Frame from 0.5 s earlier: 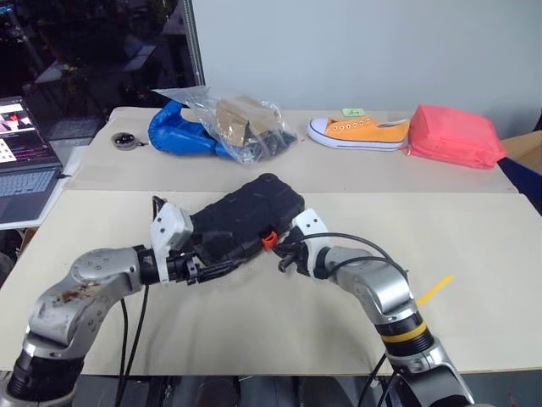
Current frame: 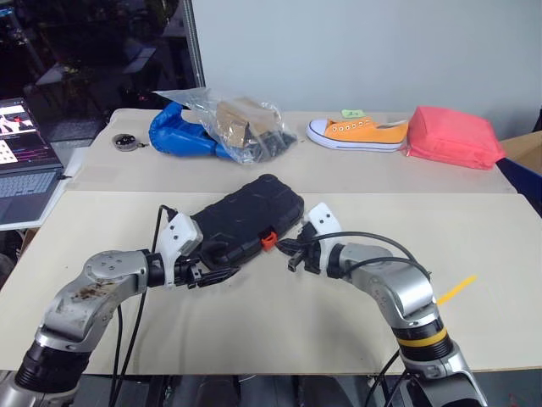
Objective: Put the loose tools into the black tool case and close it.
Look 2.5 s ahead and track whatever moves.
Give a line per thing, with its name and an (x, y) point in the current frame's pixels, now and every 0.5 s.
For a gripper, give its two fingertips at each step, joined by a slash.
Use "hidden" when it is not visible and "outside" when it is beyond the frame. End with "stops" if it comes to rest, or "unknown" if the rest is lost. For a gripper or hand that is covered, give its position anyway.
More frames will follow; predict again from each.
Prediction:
left gripper: (240, 269)/(227, 245) (238, 268)/(225, 245) (239, 269)/(226, 245) (238, 269)/(224, 245) (227, 273)/(209, 247) (211, 278)/(188, 248)
right gripper: (278, 242)/(276, 246) (267, 239)/(264, 242) (263, 229)/(261, 232) (259, 229)/(256, 232) (286, 239)/(279, 250) (328, 254)/(315, 276)

